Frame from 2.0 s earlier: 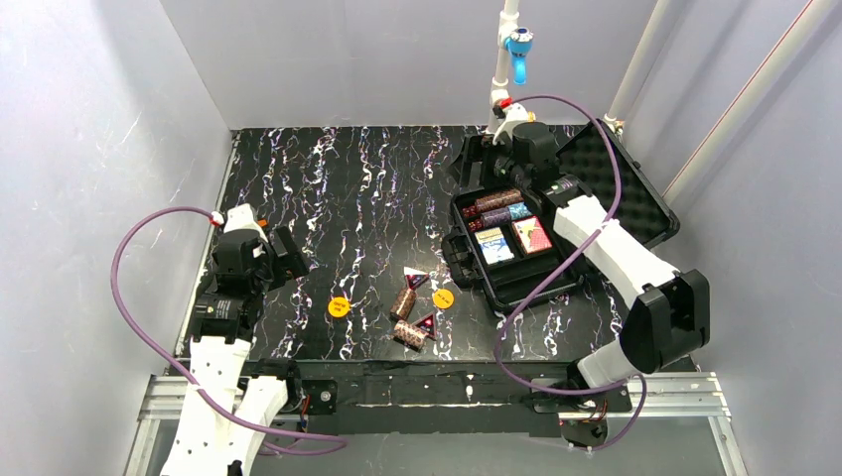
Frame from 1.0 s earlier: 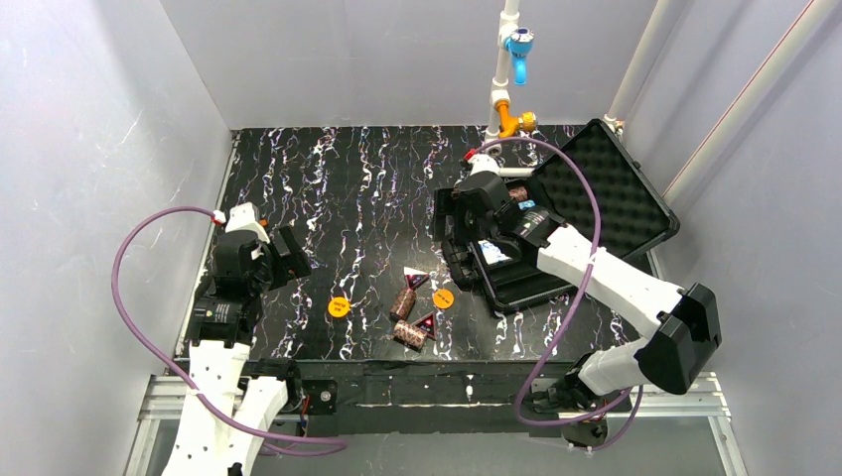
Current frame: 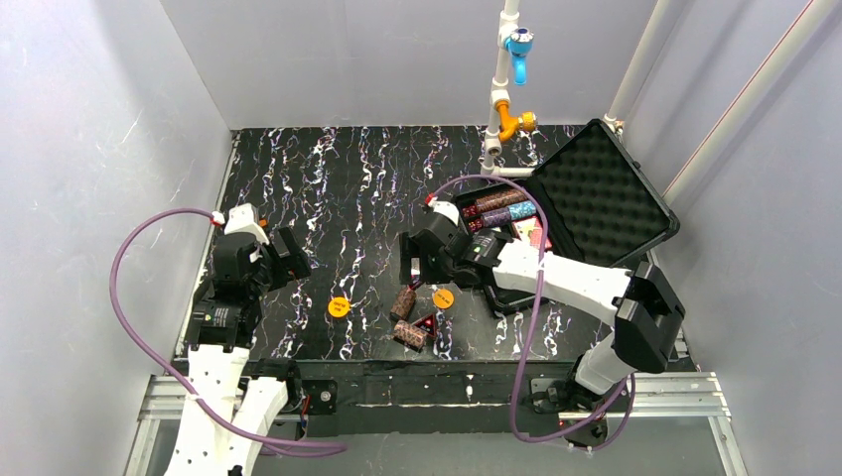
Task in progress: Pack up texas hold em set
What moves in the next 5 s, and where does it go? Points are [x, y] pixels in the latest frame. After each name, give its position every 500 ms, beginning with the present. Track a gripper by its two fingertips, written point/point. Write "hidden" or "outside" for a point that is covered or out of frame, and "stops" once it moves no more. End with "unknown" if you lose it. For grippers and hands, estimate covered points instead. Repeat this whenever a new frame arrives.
right gripper: [405, 283]/[428, 283] [395, 297]/[417, 300] [392, 305]/[414, 309] [390, 309]/[413, 313] [387, 308]/[410, 312] [384, 305]/[407, 309] [380, 301]/[401, 302] [382, 302]/[401, 301] [383, 302]/[403, 300] [385, 298]/[405, 295] [403, 270]/[424, 268]

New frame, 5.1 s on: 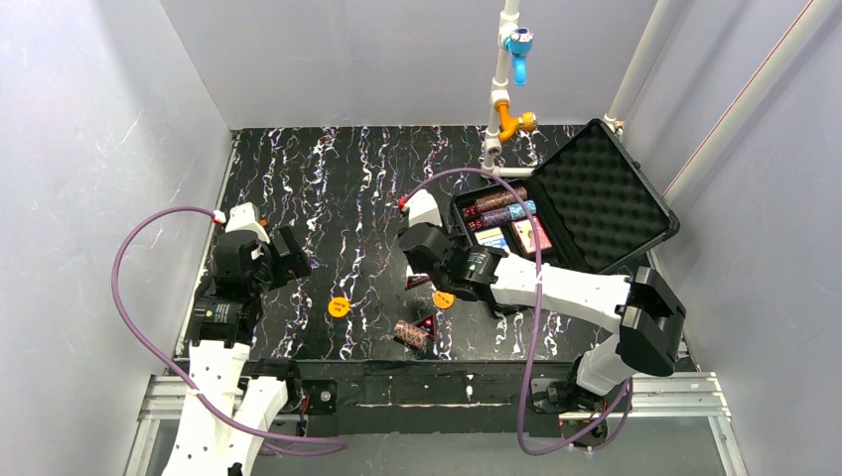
right gripper: [408, 263]/[429, 260] [436, 246]/[454, 246] [495, 230]/[504, 246] [525, 233]/[533, 251] [535, 243]/[542, 260] [537, 247]/[543, 266] [539, 247]/[546, 266] [542, 251]/[548, 268] [543, 251]/[550, 268] [548, 246]/[557, 268] [550, 236]/[564, 258]

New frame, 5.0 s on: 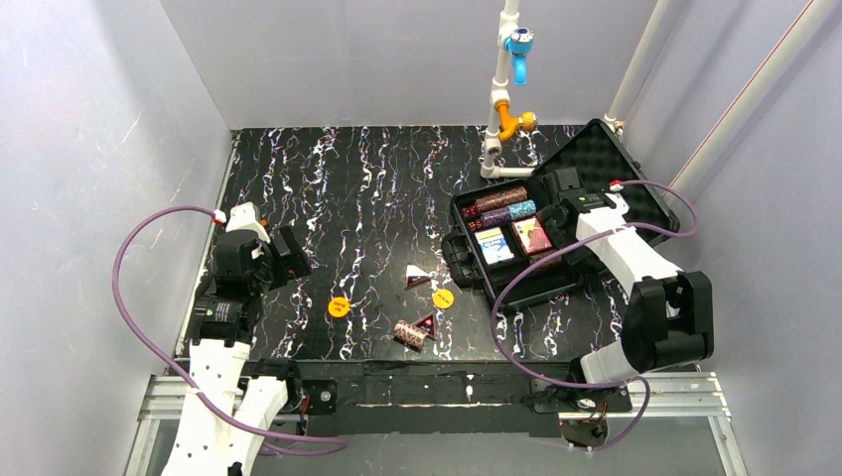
right gripper: [550, 235]/[564, 258] [530, 218]/[549, 241] [472, 224]/[495, 235] [423, 270]/[443, 279] [396, 317]/[419, 330] [390, 333]/[415, 347] [391, 334]/[414, 348] [394, 333]/[414, 348] [396, 331]/[413, 347] [398, 325]/[413, 341] [400, 296]/[415, 317]

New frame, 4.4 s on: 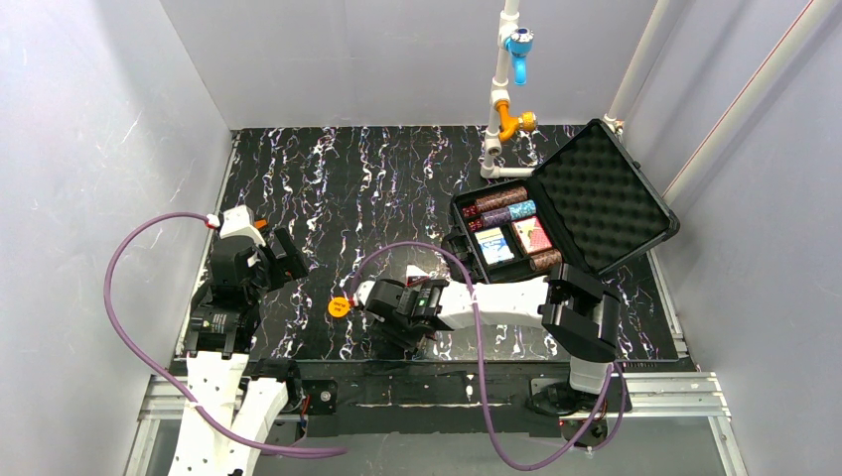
left gripper: [276, 284]/[305, 275] [276, 284]/[305, 275] [276, 284]/[305, 275] [276, 284]/[305, 275] [261, 280]/[302, 273] [259, 264]/[309, 259] [264, 256]/[316, 250] stops
right gripper: [397, 331]/[413, 346] [399, 302]/[414, 322] [401, 272]/[416, 298] [433, 252]/[445, 272] [445, 245]/[457, 265] [467, 250]/[477, 269] [488, 257]/[496, 276] [498, 263]/[506, 282] [503, 265]/[511, 283] stops

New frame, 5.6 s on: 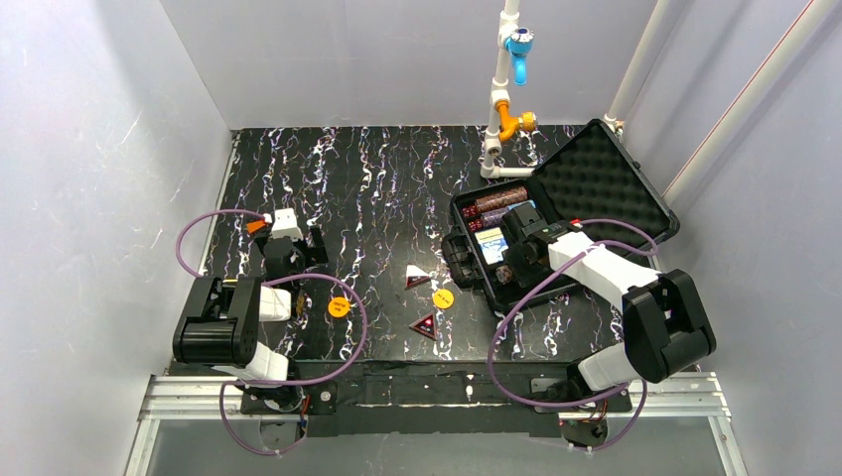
left gripper: [267, 252]/[320, 247] [267, 252]/[320, 247] [267, 252]/[320, 247] [267, 252]/[320, 247] [267, 252]/[320, 247] [267, 252]/[320, 247] [268, 251]/[318, 245] [273, 243]/[312, 235] [279, 261]/[308, 250] [290, 282]/[318, 270] [303, 292]/[331, 281]
right gripper: [507, 264]/[514, 283] [510, 262]/[519, 282] [515, 259]/[526, 280] [523, 252]/[534, 276] [511, 246]/[526, 266] [493, 240]/[514, 256] [475, 236]/[500, 247] [459, 240]/[484, 247] [440, 257]/[465, 258] [429, 268]/[453, 264] [428, 269]/[451, 265]

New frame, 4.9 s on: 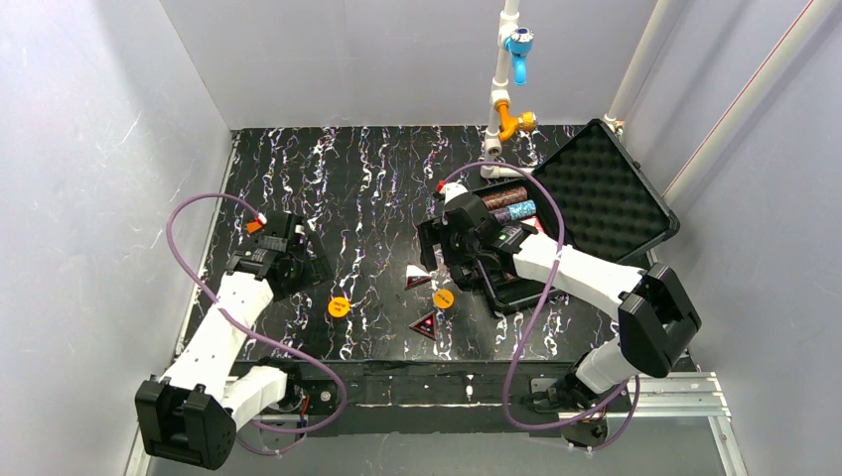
yellow round blind button: [338, 306] [338, 306] [338, 306] [338, 306] [339, 306] [339, 306] [340, 306] [342, 305] [345, 302] hidden [380, 250]
left gripper: [300, 289]/[329, 277] [312, 301]/[338, 291] [325, 309]/[349, 300] [329, 311]/[351, 302] [332, 311]/[352, 303] [334, 310]/[351, 303] [335, 309]/[349, 304] [337, 307]/[350, 302] [340, 303]/[353, 299] [353, 289]/[365, 287] [369, 266]/[379, 258]
right gripper: [428, 268]/[451, 264] [428, 270]/[450, 266] [428, 272]/[449, 267] [428, 272]/[449, 267] [428, 272]/[449, 267] [428, 273]/[449, 268] [428, 273]/[449, 268] [427, 273]/[448, 268] [425, 271]/[447, 267] [414, 273]/[437, 268] [404, 254]/[431, 251]

